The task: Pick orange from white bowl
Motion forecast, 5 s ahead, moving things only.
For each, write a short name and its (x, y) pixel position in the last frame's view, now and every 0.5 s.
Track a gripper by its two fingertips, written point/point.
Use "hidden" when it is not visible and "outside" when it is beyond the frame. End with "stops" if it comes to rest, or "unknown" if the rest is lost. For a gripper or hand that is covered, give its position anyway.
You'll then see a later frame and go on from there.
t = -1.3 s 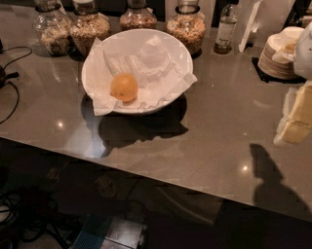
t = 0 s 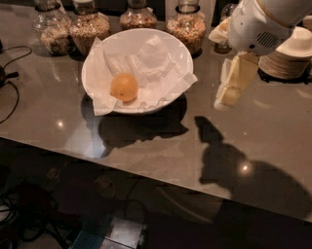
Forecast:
robot gripper: (220, 107)/(210, 37) (184, 94)/(171, 30) (162, 86)/(149, 25) (151, 84)/(141, 26) (148, 90)/(147, 36) (137, 79)/(144, 34) (127, 78)/(135, 39) (123, 86)/(127, 49) (127, 93)/(129, 60) (129, 96)/(129, 65) (125, 97)/(123, 66)

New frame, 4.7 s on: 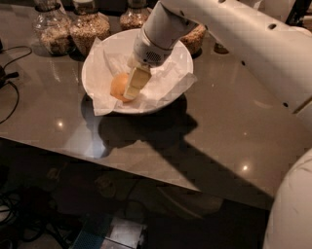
orange: (124, 88) (124, 87) (124, 87) (124, 86) (124, 86) (124, 86) (127, 86) (137, 76) (146, 61) (152, 55) (157, 49)
robot gripper: (128, 98)/(128, 65) (125, 98)/(123, 67) (125, 100)/(124, 69) (126, 102)/(125, 72) (124, 103)/(123, 73) (123, 103)/(122, 75) (124, 103)/(125, 75) (135, 94)/(135, 63) (143, 80)/(142, 48) (149, 79)/(144, 38) (154, 77)/(145, 29)

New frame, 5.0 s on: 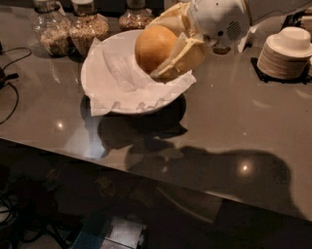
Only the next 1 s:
orange: (157, 49) (156, 78) (154, 109)
robot gripper: (154, 77)/(145, 29) (149, 106)/(145, 55) (146, 136)/(145, 86)

